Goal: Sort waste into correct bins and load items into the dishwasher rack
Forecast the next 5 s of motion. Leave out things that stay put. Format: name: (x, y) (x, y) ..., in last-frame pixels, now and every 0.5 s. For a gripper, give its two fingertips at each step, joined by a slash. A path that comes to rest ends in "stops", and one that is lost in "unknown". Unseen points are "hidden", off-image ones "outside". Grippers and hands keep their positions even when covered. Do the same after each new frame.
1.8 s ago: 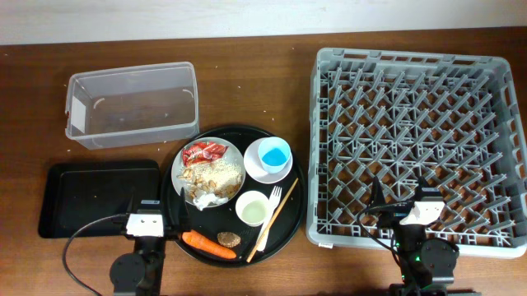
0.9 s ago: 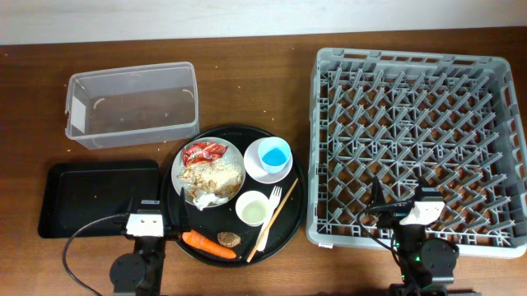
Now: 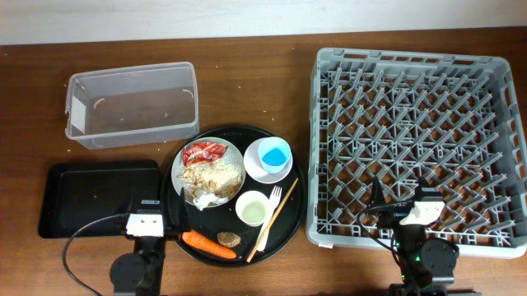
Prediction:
crumpled white napkin: (207, 199) (207, 199) (207, 199) (207, 199) (207, 199) (207, 199) (212, 199) (213, 202) (183, 169) (164, 149) hidden
robot's left gripper: (135, 188)/(181, 189) (135, 192)/(181, 193) (147, 187)/(191, 193) (170, 196)/(208, 199) (180, 212)/(212, 206) (192, 208)/(208, 205) (203, 205)/(210, 204) (205, 208)/(206, 208) (179, 138)/(182, 138) (165, 118)/(165, 118) (160, 156)/(177, 156)
robot's right gripper: (376, 178)/(418, 178) (374, 183)/(417, 182) (383, 190)/(429, 192) (369, 197)/(411, 201) stops

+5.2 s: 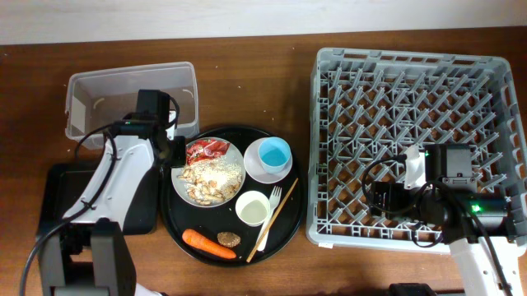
crumpled white napkin: hidden hidden hidden hidden (167, 149) hidden hidden (156, 143) (154, 132) hidden hidden
robot's left gripper: (162, 159)/(179, 158) (155, 155)/(171, 152) (162, 158)/(169, 156) (166, 157)/(166, 157) (152, 139)/(152, 139) (159, 155)/(167, 153) (164, 153)/(168, 152) (163, 153)/(163, 153) (149, 100)/(152, 99) (161, 131)/(185, 126) (202, 145)/(224, 145)

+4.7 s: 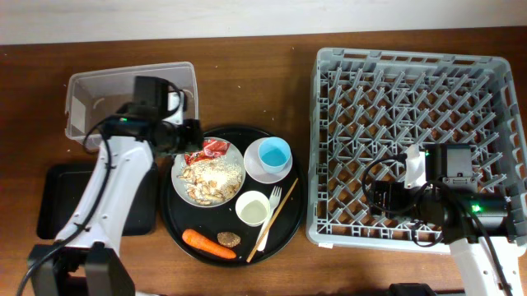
red wrapper: (206, 150) hidden hidden hidden hidden hidden hidden hidden hidden hidden (168, 113)
robot's left gripper: (183, 142)/(205, 139) (209, 149)/(230, 151) (216, 153)/(232, 155) (213, 152)/(228, 154) (210, 147)/(226, 149) (213, 143)/(229, 147) (216, 149)/(224, 150) (217, 151)/(217, 151) (214, 142)/(214, 142) (162, 93)/(162, 93) (159, 98)/(181, 96)

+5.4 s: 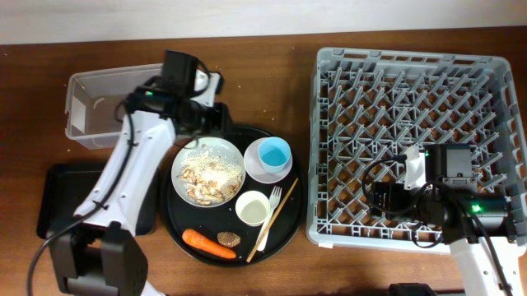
blue cup: (274, 155) (274, 155) (273, 156) (262, 135) (291, 137) (307, 155) (317, 160) (318, 160) (319, 160) (384, 156) (456, 161)
robot's left gripper: (219, 125)/(234, 125) (256, 144)/(270, 146) (262, 153)/(264, 153) (250, 134)/(250, 134) (279, 134)/(279, 134) (296, 149)/(296, 149) (308, 156)/(308, 156) (312, 158)/(312, 158) (297, 158)/(300, 159) (225, 140)/(231, 141) (166, 151)/(171, 150)
robot's right gripper: (368, 199)/(410, 202) (368, 201)/(410, 205) (368, 202)/(410, 205) (363, 200)/(404, 203) (325, 175)/(346, 166) (321, 184)/(333, 169) (316, 183)/(328, 165) (318, 180)/(326, 167) (320, 176)/(329, 166) (352, 170)/(372, 166) (455, 174)/(479, 187)

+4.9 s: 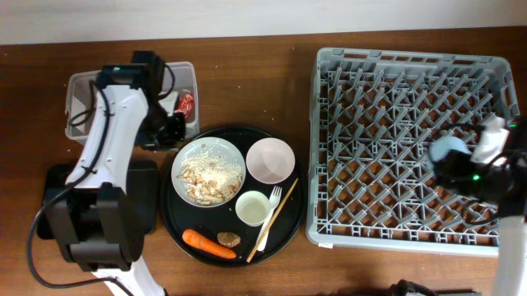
blue cup: (450, 153) (480, 192) (483, 200) (477, 201) (478, 201) (478, 201) (478, 201) (478, 201) (478, 201) hidden hidden
white cup: (253, 208) (253, 208) (253, 208) (253, 208) (253, 208) (253, 208) (253, 208) (257, 198) (293, 148) (309, 134) (314, 138)
robot's left gripper: (173, 149)/(178, 149) (164, 152)/(169, 151) (164, 151)/(169, 151) (164, 151)/(169, 150) (180, 153)/(192, 151) (228, 189)/(245, 191) (237, 203)/(248, 205) (244, 197)/(244, 197) (273, 143)/(273, 143) (296, 128)/(296, 128) (304, 134)/(304, 134)
robot's right gripper: (438, 168)/(463, 179) (475, 189)/(495, 206) (479, 196)/(498, 214) (466, 184)/(492, 213) (399, 164)/(436, 180) (364, 178)/(401, 183) (365, 179)/(403, 184) (365, 180)/(403, 185) (351, 164)/(382, 162) (328, 158)/(337, 136) (318, 161)/(322, 135)

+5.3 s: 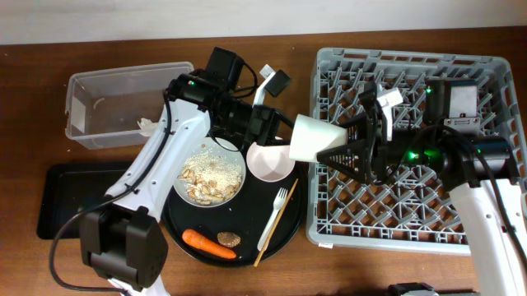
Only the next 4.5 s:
white cup: (317, 140) (320, 138) (364, 134) (463, 149) (459, 173) (447, 175) stops
robot's left gripper: (308, 138)/(308, 138) (306, 139)/(307, 141) (232, 141)/(237, 141) (206, 142)/(212, 142) (206, 142)/(212, 142) (206, 142)/(212, 142) (215, 144)/(225, 146) (187, 158)/(203, 158) (143, 153)/(161, 149) (143, 153)/(161, 149)
robot's right gripper: (318, 157)/(323, 137) (318, 153)/(324, 138) (346, 141)/(366, 136) (457, 151)/(480, 162) (450, 165)/(484, 185) (428, 153)/(458, 177) (395, 155)/(434, 166) (328, 174)/(368, 162) (275, 152)/(301, 136) (276, 148)/(293, 137)

